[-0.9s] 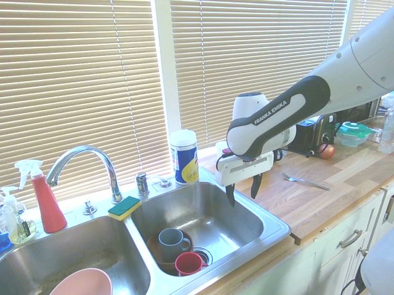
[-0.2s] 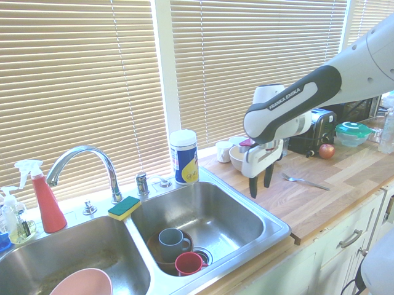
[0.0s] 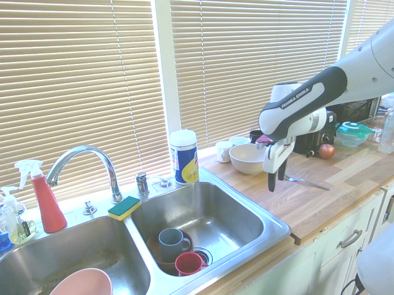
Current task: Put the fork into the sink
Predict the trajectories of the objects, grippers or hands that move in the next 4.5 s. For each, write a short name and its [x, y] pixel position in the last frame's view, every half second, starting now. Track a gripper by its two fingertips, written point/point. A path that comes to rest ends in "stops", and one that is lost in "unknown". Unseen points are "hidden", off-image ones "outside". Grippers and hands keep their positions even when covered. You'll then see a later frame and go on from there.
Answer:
silver fork: [305, 182] [305, 182] [305, 182] [305, 182] [305, 182] [306, 181] [308, 172] [268, 179] [213, 192] [205, 222]
robot gripper: [272, 191]/[281, 180] [293, 180]/[301, 171] [295, 184]/[304, 175] [296, 186]/[305, 178] [298, 184]/[304, 180] [299, 181]/[302, 180] [302, 172]/[304, 170] [263, 178]/[266, 177] [210, 190]/[213, 189] [201, 219]/[204, 218]

